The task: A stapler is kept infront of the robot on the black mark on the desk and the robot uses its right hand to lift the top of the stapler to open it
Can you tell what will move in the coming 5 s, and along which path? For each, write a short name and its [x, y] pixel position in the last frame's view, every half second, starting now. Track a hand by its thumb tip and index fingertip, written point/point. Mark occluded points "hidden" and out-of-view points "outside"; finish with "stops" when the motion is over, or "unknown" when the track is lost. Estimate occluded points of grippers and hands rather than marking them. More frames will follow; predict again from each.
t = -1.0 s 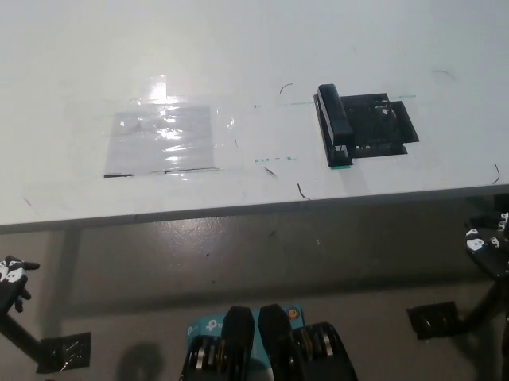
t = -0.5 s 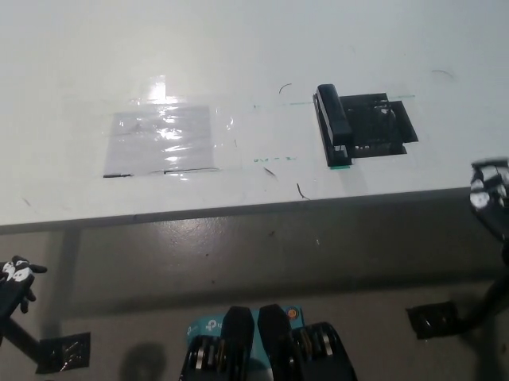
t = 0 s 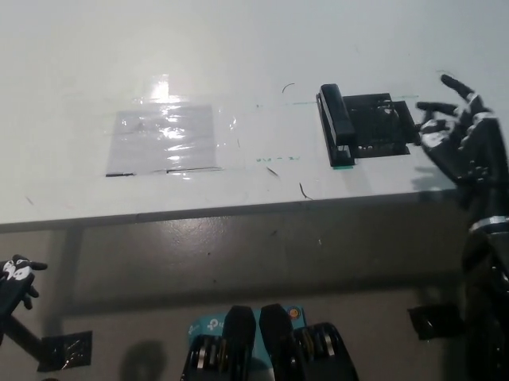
black stapler: [333, 125] [333, 125] [333, 125] [329, 125] [328, 124] [326, 122] [327, 113] [327, 101] [325, 91] [326, 96] [333, 115]
left robot hand: [46, 267]/[29, 261] [49, 271]/[31, 263] [50, 270]/[32, 263] [49, 266]/[32, 260] [49, 265]/[32, 260] [49, 275]/[31, 269] [49, 284]/[31, 278] [50, 293]/[32, 285] [51, 295]/[33, 288] stops
right robot hand: [418, 105]/[443, 77] [386, 140]/[421, 125] [360, 139]/[384, 142] [344, 129]/[351, 141] [340, 129]/[345, 140] [337, 119]/[341, 129] [330, 73]/[332, 82] [325, 43]/[325, 53] [324, 29]/[323, 40] [327, 47]/[331, 56] [339, 107]/[350, 108]

